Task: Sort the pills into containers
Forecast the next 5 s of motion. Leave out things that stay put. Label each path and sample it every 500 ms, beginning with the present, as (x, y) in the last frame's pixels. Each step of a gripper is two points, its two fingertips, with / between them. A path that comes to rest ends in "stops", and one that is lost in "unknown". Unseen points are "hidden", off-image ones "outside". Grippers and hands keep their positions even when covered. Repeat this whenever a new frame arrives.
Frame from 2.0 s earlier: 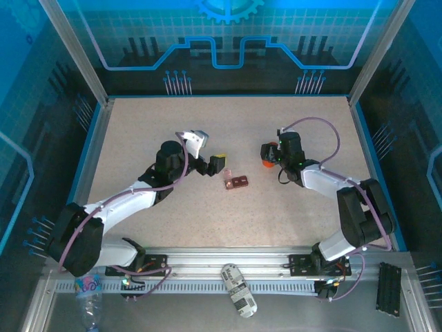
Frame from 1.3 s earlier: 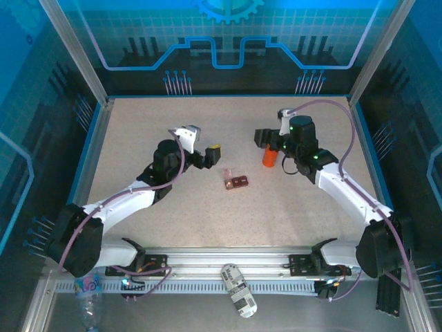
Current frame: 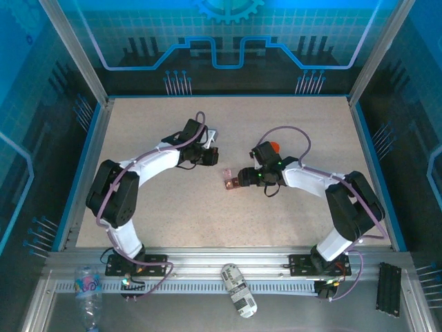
robot's left gripper: (216, 160)/(216, 160) (220, 164)/(220, 164) (221, 166)/(222, 166) (223, 168)/(224, 168) (226, 170)/(227, 170) (225, 169)/(226, 169) (225, 169)/(225, 169) (225, 169)/(225, 169) (225, 168)/(226, 168) (224, 177)/(224, 177) (227, 179)/(227, 180)

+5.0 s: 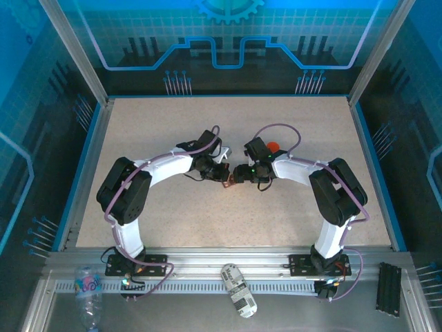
robot's left gripper: (227, 179)/(227, 179) (227, 184)/(227, 184) (227, 185)/(228, 185) (227, 187)/(227, 187) (226, 184)/(227, 184) (220, 168)/(220, 168) (200, 151)/(212, 153) (174, 145)/(199, 152) (139, 152)/(165, 153) (147, 158)/(171, 160) (146, 154)/(169, 155)
robot's right gripper: (238, 179)/(254, 178) (238, 179)/(254, 178) (238, 178)/(254, 178) (237, 179)/(253, 179) (236, 177)/(252, 177) (235, 171)/(251, 171) (242, 140)/(261, 140) (291, 140)/(316, 146) (307, 160)/(331, 168) (303, 155)/(327, 160) (290, 156)/(314, 155)

